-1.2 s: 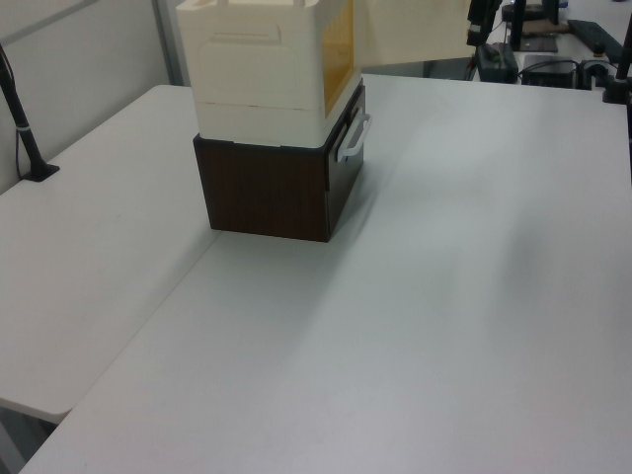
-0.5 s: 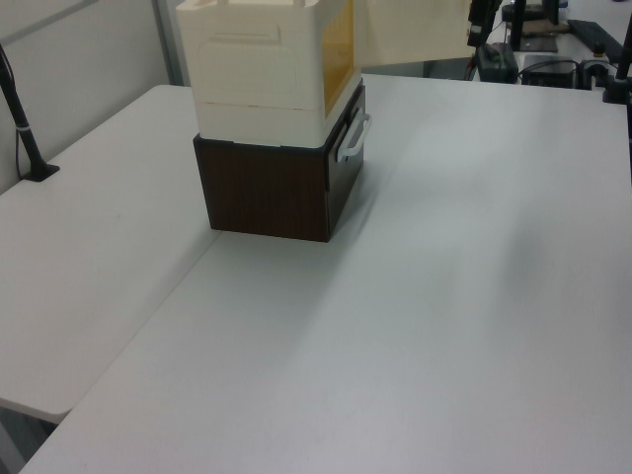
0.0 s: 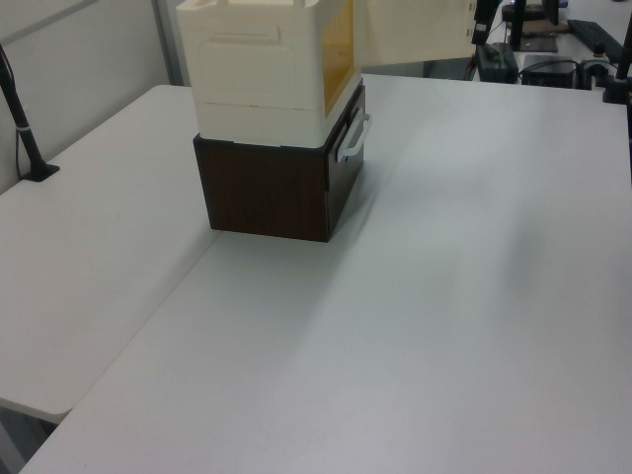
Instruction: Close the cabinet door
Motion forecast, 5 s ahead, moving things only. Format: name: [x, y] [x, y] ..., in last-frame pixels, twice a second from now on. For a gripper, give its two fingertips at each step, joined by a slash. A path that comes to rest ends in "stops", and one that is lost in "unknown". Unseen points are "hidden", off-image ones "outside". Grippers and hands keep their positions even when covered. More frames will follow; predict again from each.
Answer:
cream cabinet door: [420, 26] [420, 26] [420, 26] [420, 26] [420, 26] [422, 32] [406, 43] [368, 53] [341, 59] stops
gripper: [484, 32]/[478, 46] [488, 16]/[487, 18] outside outside [464, 4]/[463, 4] [449, 22]/[448, 22] [418, 35]/[418, 35] [365, 29]/[365, 29] [347, 27]/[347, 27] [381, 44]/[375, 42] [469, 29]/[446, 32]

